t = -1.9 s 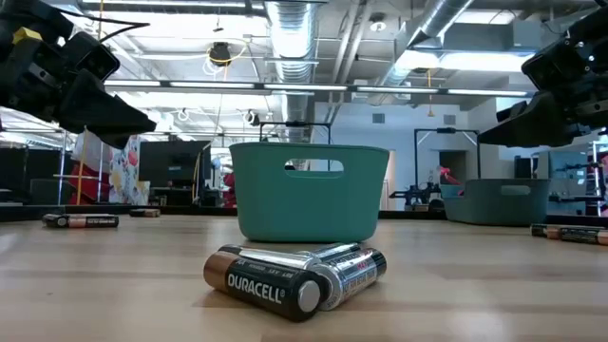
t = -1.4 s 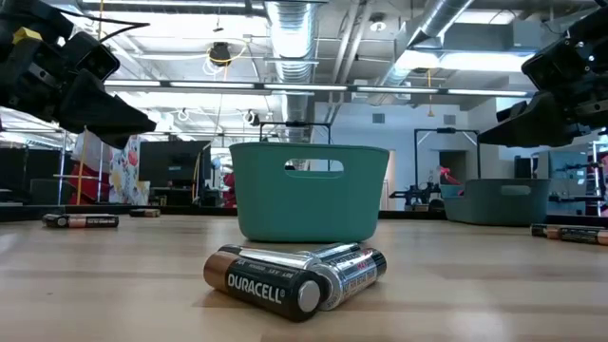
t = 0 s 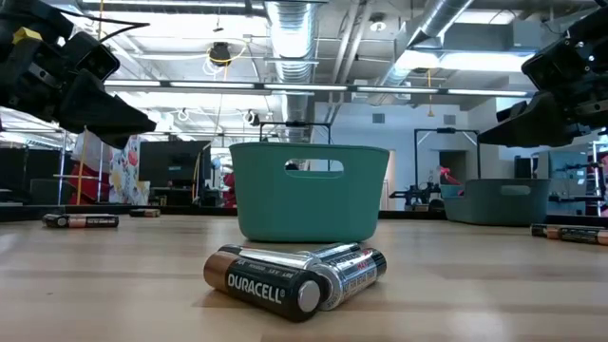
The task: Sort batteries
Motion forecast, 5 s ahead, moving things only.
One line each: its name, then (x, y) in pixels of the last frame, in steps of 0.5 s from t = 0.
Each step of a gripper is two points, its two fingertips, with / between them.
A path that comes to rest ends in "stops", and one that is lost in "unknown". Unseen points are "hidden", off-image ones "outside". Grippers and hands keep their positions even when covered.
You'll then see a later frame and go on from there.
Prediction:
robot's right gripper: (482, 144)/(480, 145) (482, 145)/(480, 145) (482, 144)/(480, 145) (481, 143)/(479, 144) (480, 141)/(478, 142) (480, 140)/(478, 141) (464, 78)/(464, 78) (471, 72)/(471, 73) (473, 74)/(474, 75) stops

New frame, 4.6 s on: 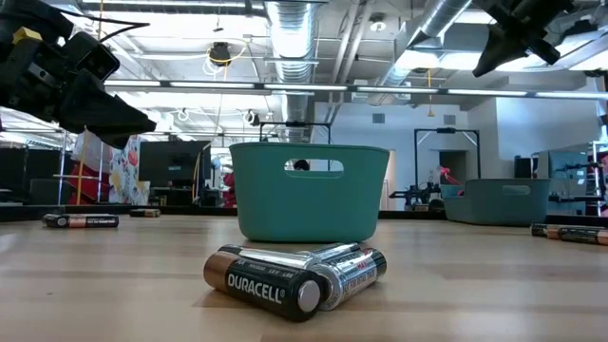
green plastic basket: (310, 192) (310, 192) (310, 192) (310, 192) (310, 192) (310, 192) (310, 192) (310, 192) (309, 192) (292, 191) (279, 191)
blue plastic basket: (496, 202) (496, 202) (496, 202) (496, 202) (496, 202) (481, 191) (462, 177) (443, 163) (436, 176) (433, 168) (438, 170)
robot's right gripper: (473, 74)/(474, 75) (477, 79)/(478, 79) (502, 134)/(508, 134) (524, 163)/(546, 162) (532, 189)/(555, 186) (549, 202)/(550, 202) (530, 172)/(531, 172) (485, 167)/(486, 167) (481, 171)/(481, 171) (484, 170)/(485, 170) (486, 163)/(486, 163)

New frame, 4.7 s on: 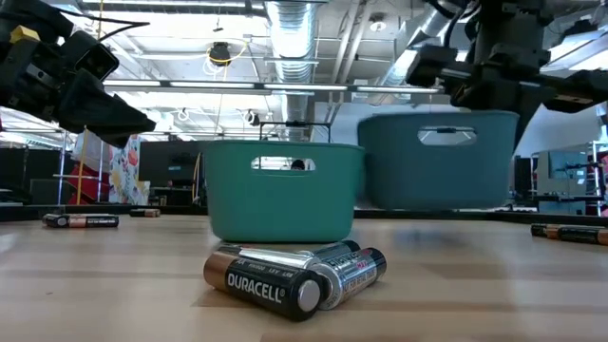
green plastic basket: (282, 191) (276, 191) (270, 191) stops
blue plastic basket: (433, 161) (442, 175) (450, 188) (451, 188) (450, 196) (450, 196) (447, 196) stops
robot's right gripper: (490, 165)/(490, 166) (502, 167)/(502, 167) (518, 186)/(518, 186) (517, 186)/(519, 186) (511, 186)/(523, 187) (507, 185)/(522, 187) (504, 179)/(519, 181) (487, 138)/(500, 140) (512, 110)/(525, 111) (528, 83)/(541, 86) (517, 86)/(530, 88)

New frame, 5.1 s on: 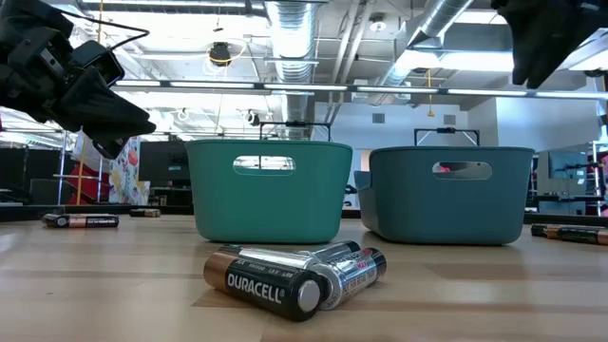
robot's right gripper: (516, 86)/(531, 89) (500, 82)/(534, 90) (523, 111)/(554, 116) (552, 164)/(574, 171) (548, 195)/(555, 197) (553, 222)/(554, 221) (549, 224)/(550, 222) (553, 224)/(553, 222) (558, 224)/(557, 223) (567, 230)/(566, 228) (570, 244)/(569, 240)

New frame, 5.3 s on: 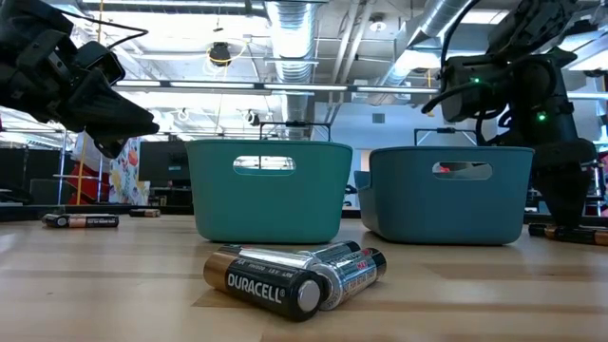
black and copper battery: (554, 231) (554, 230) (577, 186) (545, 124) (469, 106) hidden hidden hidden hidden hidden hidden
robot's right gripper: (572, 248)/(572, 246) (572, 238)/(572, 236) (595, 192)/(596, 191) (579, 132)/(582, 132) (466, 99)/(467, 100) (425, 173)/(426, 173) (424, 208)/(425, 208) (424, 208)/(426, 208) (426, 200)/(431, 200) (418, 102)/(426, 109) (474, 115)/(484, 122)

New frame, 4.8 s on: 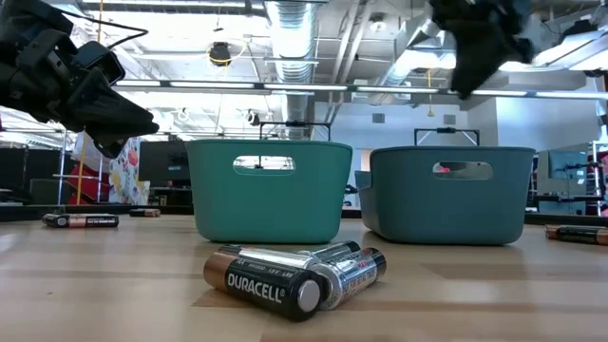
robot's left gripper: (153, 137)/(148, 129) (156, 129)/(151, 120) (153, 88)/(152, 85) (154, 99)/(154, 97) (148, 146)/(150, 141) (98, 184)/(100, 186) (110, 189)/(111, 191) (111, 191)/(112, 190) (99, 200)/(100, 201) (94, 211)/(93, 213) (86, 225)/(85, 229)
robot's right gripper: (453, 96)/(463, 102) (467, 122)/(475, 133) (469, 113)/(475, 125) (470, 104)/(475, 116) (470, 103)/(475, 116) (469, 102)/(474, 115) (465, 99)/(471, 112) stops

